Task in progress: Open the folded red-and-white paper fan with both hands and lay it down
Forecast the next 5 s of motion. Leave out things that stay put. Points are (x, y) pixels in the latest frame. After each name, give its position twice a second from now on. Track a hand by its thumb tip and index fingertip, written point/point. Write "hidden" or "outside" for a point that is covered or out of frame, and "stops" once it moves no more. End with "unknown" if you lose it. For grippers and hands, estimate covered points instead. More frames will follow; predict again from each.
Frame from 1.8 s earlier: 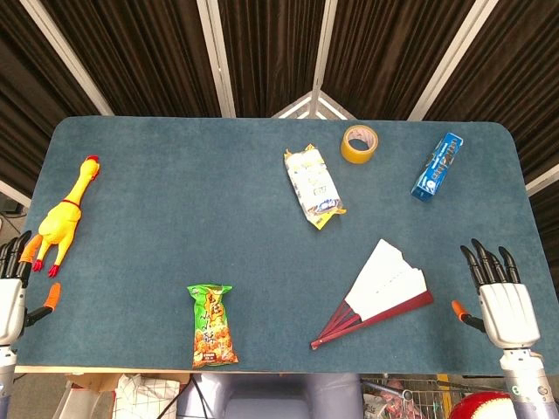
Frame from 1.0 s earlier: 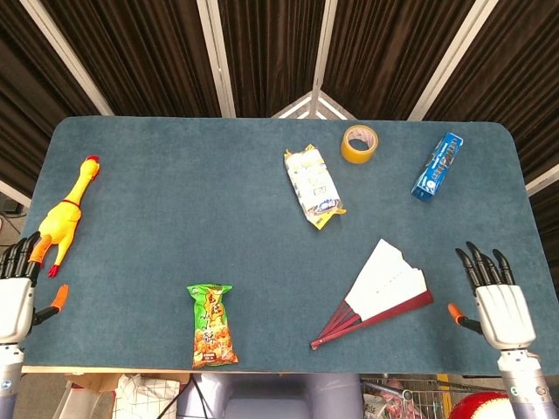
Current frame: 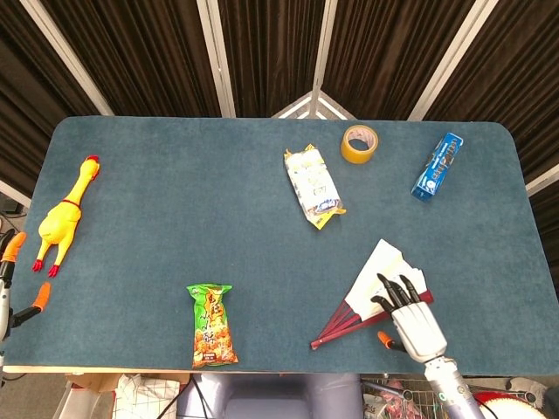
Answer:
red-and-white paper fan: (378, 292) (378, 292) (378, 292) (378, 292) (378, 291) (381, 286) (383, 275) (367, 254) (346, 235) (309, 219) (266, 223)
left robot hand: (47, 284)/(24, 233) (51, 285)/(28, 234) (53, 285)/(32, 234) (55, 285)/(34, 234) (56, 285)/(35, 235) (57, 285)/(35, 235) (59, 285)/(38, 235) (61, 284)/(41, 235) (68, 282)/(49, 233) (89, 277)/(69, 225) (126, 271)/(107, 216)
right robot hand: (380, 333)/(372, 299) (376, 334)/(369, 306) (375, 328)/(372, 309) (374, 324)/(374, 311) (372, 320)/(374, 310) (374, 313)/(375, 303) (373, 292)/(374, 284) (365, 263)/(366, 254) (348, 237)/(348, 228) (309, 219)/(308, 209) (266, 219)/(266, 210)

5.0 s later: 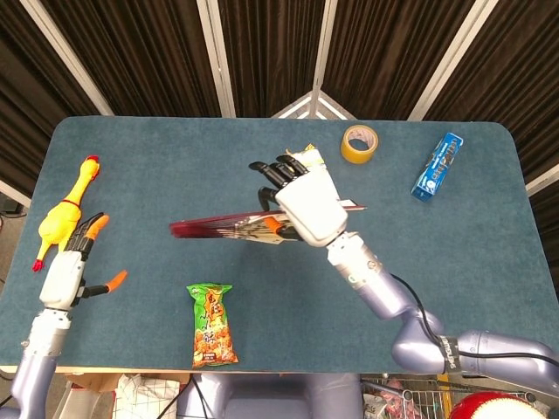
red-and-white paper fan: (266, 223) (220, 237) (217, 242) (222, 244) (247, 231) (270, 214) (259, 202) (265, 202) (277, 204) (303, 209) (319, 216)
left robot hand: (126, 271)/(107, 216) (162, 271)/(153, 220) (185, 270)/(182, 232) (196, 264)/(193, 238) (184, 251)/(182, 234) (162, 236)/(161, 225) (135, 223)/(135, 215) (146, 226)/(146, 218) (162, 227)/(164, 216) (175, 232)/(175, 201) (162, 251)/(153, 207)
right robot hand: (266, 219)/(266, 210) (225, 235)/(224, 226) (221, 240)/(220, 231) (225, 242)/(225, 233) (248, 231)/(248, 221) (278, 215)/(279, 205) (308, 207)/(309, 197) (329, 213)/(329, 204) (342, 220)/(343, 211) (355, 229)/(351, 214) (374, 241)/(371, 218)

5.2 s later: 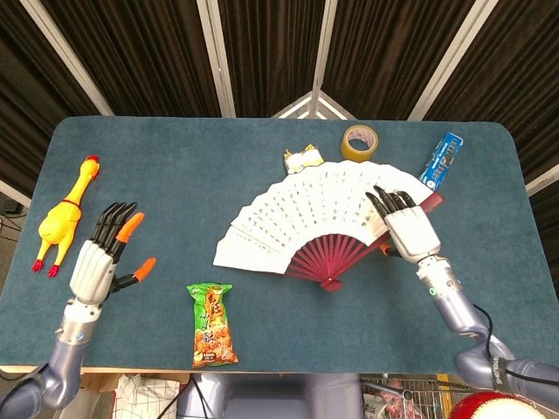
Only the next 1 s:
red-and-white paper fan: (325, 221) (348, 223) (348, 236)
left robot hand: (155, 258)/(142, 214) (131, 270)/(117, 224) (134, 271)/(123, 225)
right robot hand: (383, 245)/(381, 221) (410, 244)/(408, 219) (424, 247)/(417, 224)

